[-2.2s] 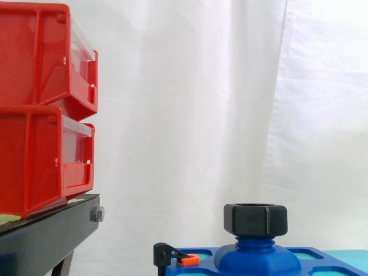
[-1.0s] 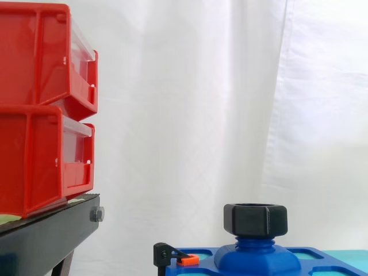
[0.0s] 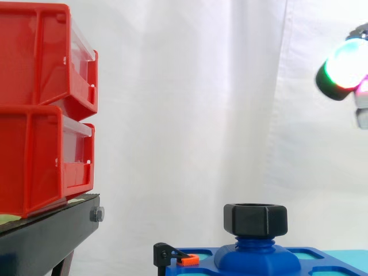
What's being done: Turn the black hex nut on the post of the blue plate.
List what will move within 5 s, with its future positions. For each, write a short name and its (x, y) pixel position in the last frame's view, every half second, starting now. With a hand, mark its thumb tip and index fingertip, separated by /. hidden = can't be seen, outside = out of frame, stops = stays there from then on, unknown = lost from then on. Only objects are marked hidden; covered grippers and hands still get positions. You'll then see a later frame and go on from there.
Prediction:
five-fingered robot hand: (367, 37)/(335, 90) (367, 52)/(271, 113) (364, 17)/(254, 99) (338, 39)/(231, 118) (296, 93)/(209, 148) (281, 100)/(199, 166) (271, 119)/(192, 184) (261, 142)/(186, 200) (255, 164)/(182, 213) (266, 185)/(185, 213) (268, 156)/(194, 222)

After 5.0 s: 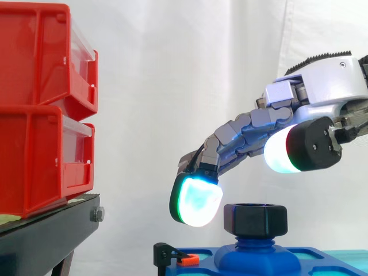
five-fingered robot hand: (268, 156)/(194, 222) (266, 144)/(198, 227) (265, 132)/(203, 232) (271, 133)/(205, 229) (273, 137)/(212, 227) (274, 134)/(213, 218) (274, 121)/(203, 197) (274, 108)/(192, 175) (279, 126)/(191, 194) (283, 147)/(193, 216) (281, 170)/(196, 236)

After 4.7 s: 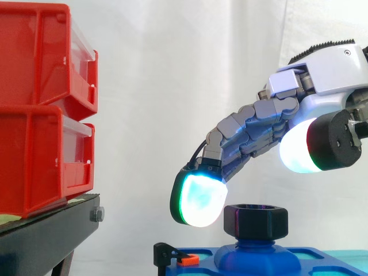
five-fingered robot hand: (283, 154)/(195, 223) (279, 181)/(197, 245) (280, 181)/(195, 244) (274, 175)/(194, 234) (277, 173)/(200, 230) (290, 175)/(218, 230) (284, 147)/(215, 203) (269, 121)/(198, 181) (260, 117)/(181, 197) (266, 136)/(189, 218) (270, 146)/(197, 227)

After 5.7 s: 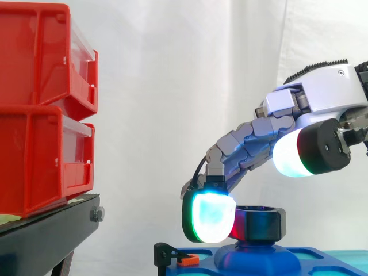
five-fingered robot hand: (277, 160)/(209, 239) (279, 167)/(212, 236) (282, 168)/(216, 230) (274, 135)/(213, 204) (259, 119)/(192, 195) (256, 142)/(186, 223) (261, 161)/(200, 242) (266, 174)/(210, 252) (268, 171)/(211, 247) (271, 170)/(210, 240) (274, 170)/(211, 235)

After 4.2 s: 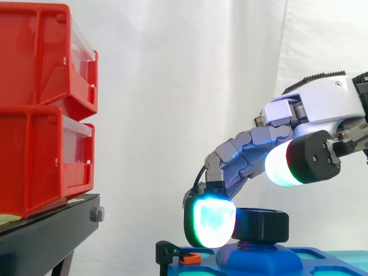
five-fingered robot hand: (269, 170)/(210, 244) (272, 170)/(211, 238) (275, 169)/(213, 232) (277, 155)/(218, 218) (264, 114)/(208, 187) (254, 128)/(194, 214) (257, 156)/(195, 239) (265, 160)/(203, 243) (265, 158)/(205, 237) (265, 159)/(207, 233) (273, 162)/(213, 230)

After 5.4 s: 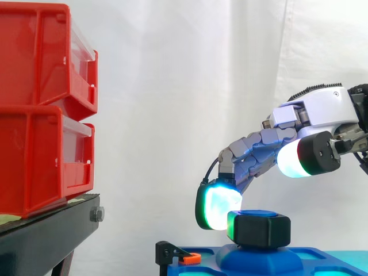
five-fingered robot hand: (281, 163)/(218, 227) (278, 141)/(222, 207) (258, 119)/(200, 194) (257, 130)/(196, 216) (267, 147)/(206, 235) (270, 162)/(210, 244) (271, 168)/(208, 242) (275, 168)/(209, 234) (280, 166)/(217, 229) (280, 154)/(221, 220) (262, 113)/(194, 192)

